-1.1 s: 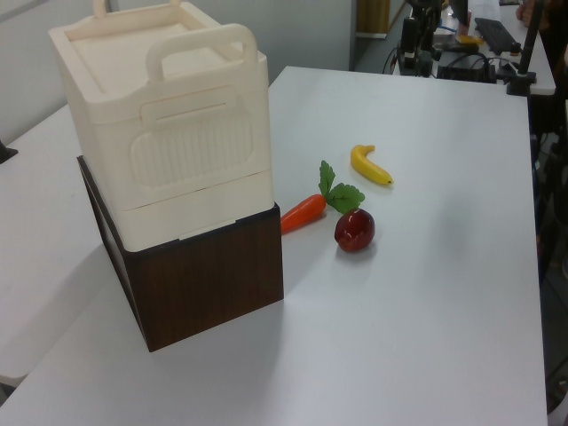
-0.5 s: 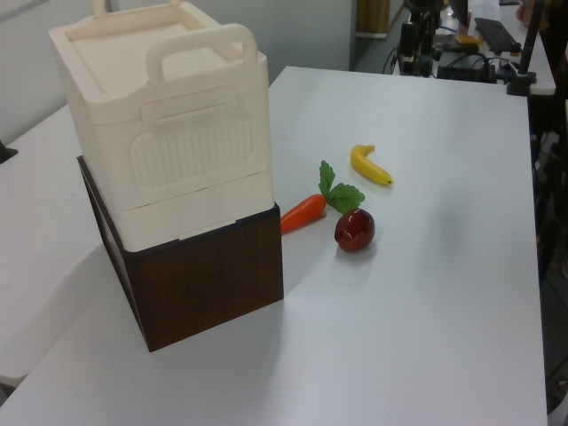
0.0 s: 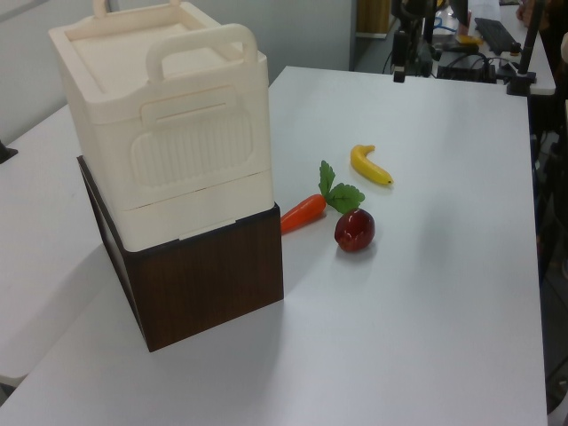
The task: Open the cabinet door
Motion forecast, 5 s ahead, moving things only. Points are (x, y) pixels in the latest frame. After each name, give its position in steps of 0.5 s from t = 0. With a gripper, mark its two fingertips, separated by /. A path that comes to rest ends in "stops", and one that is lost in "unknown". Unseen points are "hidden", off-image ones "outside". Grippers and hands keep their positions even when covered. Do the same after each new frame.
cream cabinet door: (232, 104) (232, 104) (232, 104) (232, 104) (232, 104) (232, 104) (232, 104) (236, 102) (241, 101) (248, 98) (251, 96)
black robot gripper: (399, 81)/(397, 66) (345, 75)/(347, 59) (299, 117)/(297, 93) (284, 136)/(278, 112) (276, 141)/(268, 121) (272, 138)/(266, 124) (270, 134)/(265, 123) (275, 133)/(271, 122) (289, 133)/(284, 122) (325, 111)/(318, 93) (348, 54)/(340, 38)

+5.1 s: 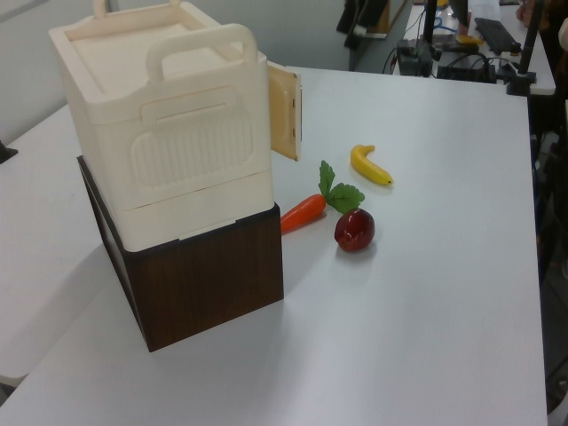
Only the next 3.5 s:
cream cabinet door: (251, 96) (253, 95) (255, 94) (265, 87) (271, 72) (261, 62) (251, 57) (249, 57)
black robot gripper: (351, 46)/(343, 30) (331, 53)/(321, 34) (298, 84)/(288, 62) (298, 99)/(290, 77) (315, 82)/(313, 63) (333, 71)/(334, 53) (373, 78)/(372, 60) (391, 83)/(389, 66)

